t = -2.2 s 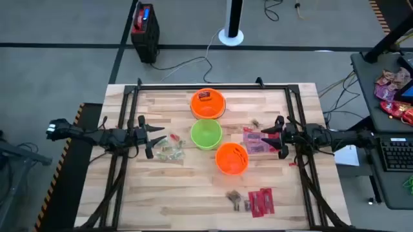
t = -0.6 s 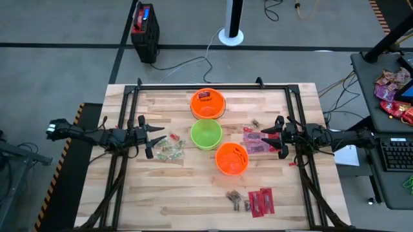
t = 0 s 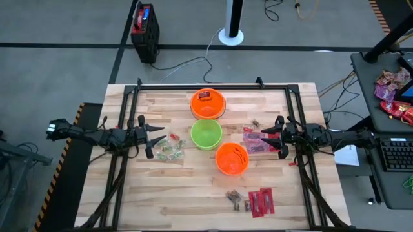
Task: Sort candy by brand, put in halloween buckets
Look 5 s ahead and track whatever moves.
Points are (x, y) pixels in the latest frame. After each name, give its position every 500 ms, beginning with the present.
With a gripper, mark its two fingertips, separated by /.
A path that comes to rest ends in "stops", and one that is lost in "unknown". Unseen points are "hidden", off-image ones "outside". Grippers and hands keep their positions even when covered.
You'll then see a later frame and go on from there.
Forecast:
purple candy packet: (254, 137) (254, 137) (254, 137) (254, 137) (254, 137) (254, 137) (254, 137) (254, 136) (254, 134) (242, 124) (219, 117)
robot's left gripper: (165, 129)/(166, 136) (165, 129)/(166, 136) (163, 126)/(162, 130) (160, 125)/(162, 128) (161, 120)/(163, 123) (162, 119)/(165, 123) (166, 117)/(169, 122) (165, 116)/(169, 121) (166, 116)/(169, 121) (165, 120)/(169, 125) (166, 129)/(167, 135)
robot's right gripper: (259, 141)/(259, 134) (263, 126)/(263, 121) (266, 121)/(271, 120) (267, 121)/(273, 120) (253, 124)/(259, 122) (257, 136)/(262, 132) (257, 138)/(259, 133) (258, 140)/(260, 135) (259, 138)/(259, 138) (249, 128)/(249, 128) (212, 120)/(212, 119)

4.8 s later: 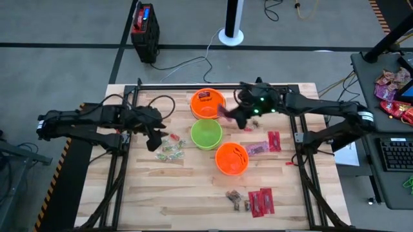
purple candy packet: (226, 113) (209, 123) (206, 136) stops
small red wrapped candy: (174, 137) (174, 137) (174, 137) (174, 137) (174, 138) (184, 117) (191, 113) (195, 116) (196, 116) hidden hidden
robot's left gripper: (166, 129)/(168, 135) (167, 131)/(169, 137) (172, 135)/(173, 141) (174, 133)/(174, 139) (174, 138)/(174, 139) (182, 116)/(182, 116) (189, 110)/(189, 110) (193, 115)/(193, 115) (191, 114)/(192, 119) (188, 116)/(189, 123) (186, 140)/(185, 148)
robot's right gripper: (223, 115)/(223, 115) (208, 127)/(208, 126) (211, 128)/(215, 124) (212, 125)/(216, 120) (212, 125)/(216, 120) (196, 124)/(199, 117) (191, 113)/(194, 106) (193, 111)/(193, 111) (211, 125)/(211, 125) (236, 154)/(237, 153) (239, 167)/(243, 162)

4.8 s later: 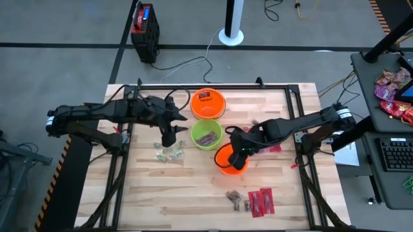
small brown wrapped candy: (231, 197) (231, 197) (231, 197) (231, 197) (231, 197) (232, 198) (228, 201) (210, 180) (196, 101) (201, 102) (206, 111)
robot's left gripper: (187, 122)/(188, 130) (188, 174)/(187, 183) (215, 202)/(212, 210) (229, 204)/(225, 211) (231, 196)/(227, 203) (231, 195)/(229, 201) (226, 203)/(226, 203) (206, 176)/(206, 176) (193, 102)/(193, 102) (197, 102)/(197, 102) (199, 99)/(198, 103)
robot's right gripper: (235, 156)/(238, 152) (256, 195)/(260, 189) (259, 206)/(264, 200) (258, 205)/(262, 199) (257, 202)/(261, 196) (257, 202)/(262, 196) (257, 202)/(262, 196) (255, 199)/(259, 193) (264, 206)/(270, 202) (259, 208)/(267, 208) (266, 202)/(276, 200)

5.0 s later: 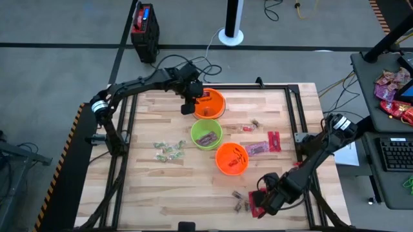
red candy packet: (267, 200) (268, 200) (259, 170) (250, 139) (234, 134) (217, 135) (207, 138) stops
small green wrapped candy: (180, 144) (180, 144) (180, 144) (180, 144) (180, 144) (180, 144) (181, 144) (186, 138) (206, 127) (223, 132) (228, 151)
robot's left gripper: (199, 99)/(198, 103) (187, 98)/(186, 103) (162, 110)/(163, 115) (168, 131)/(170, 135) (175, 136)/(177, 140) (178, 136)/(182, 142) (180, 142)/(182, 146) (185, 138)/(185, 138) (197, 104)/(197, 104) (222, 137)/(222, 137) (227, 149)/(227, 150)
robot's right gripper: (266, 202)/(276, 200) (267, 196)/(273, 194) (273, 185)/(273, 185) (251, 138)/(251, 138) (220, 117)/(220, 116) (210, 124)/(211, 122) (213, 125)/(216, 120) (220, 120)/(223, 114) (216, 115)/(216, 107) (235, 110)/(235, 102) (248, 111)/(253, 107)

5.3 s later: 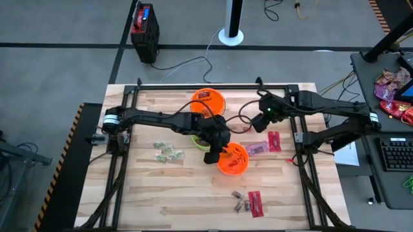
purple candy packet: (257, 148) (257, 148) (257, 148) (256, 146) (246, 117) (215, 103) (201, 104) (203, 117) (205, 130) (206, 138) (206, 138)
robot's left gripper: (227, 148)/(227, 152) (195, 133)/(194, 139) (165, 123)/(167, 132) (166, 120)/(168, 129) (178, 129)/(181, 137) (178, 148)/(180, 154) (176, 150)/(178, 157) (177, 148)/(179, 154) (176, 150)/(177, 156) (175, 152)/(175, 156) (178, 155)/(178, 158)
robot's right gripper: (257, 121)/(263, 117) (264, 148)/(268, 143) (259, 152)/(261, 146) (260, 149)/(260, 149) (248, 118)/(248, 118) (209, 103)/(209, 103) (201, 98)/(201, 98) (212, 126)/(212, 126) (212, 128)/(212, 124) stops

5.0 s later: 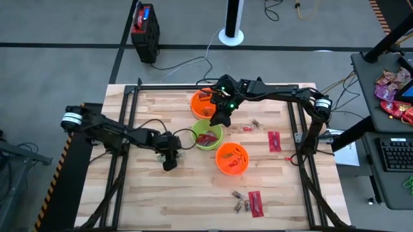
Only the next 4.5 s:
orange halloween bucket: (232, 159) (232, 159) (232, 159) (232, 159) (232, 159) (232, 159) (232, 159) (232, 159) (222, 169) (212, 173)
small red wrapped candy: (233, 163) (233, 163) (233, 163) (233, 163) (233, 163) (233, 163) (233, 163) (233, 163) (223, 170) (215, 174)
small green wrapped candy: (227, 155) (227, 155) (227, 155) (227, 155) (227, 155) (227, 155) (227, 155) (227, 155) (217, 163) (205, 171)
small green wrapped candy: (177, 155) (181, 140) (196, 122) hidden hidden hidden (238, 159) (238, 159) (228, 166) (216, 170)
robot's left gripper: (178, 155)/(178, 158) (182, 142)/(182, 142) (195, 122)/(195, 122) (198, 122)/(198, 122) (195, 121)/(197, 129) (188, 102)/(192, 111) (172, 92)/(176, 101) (166, 96)/(171, 103) stops
robot's right gripper: (210, 125)/(210, 122) (210, 126)/(209, 122) (199, 120)/(198, 115) (199, 126)/(199, 124) (233, 139)/(233, 139) (237, 148)/(237, 143) (248, 138)/(250, 133) (239, 139)/(242, 135) (239, 140)/(241, 136) (236, 140)/(238, 137)

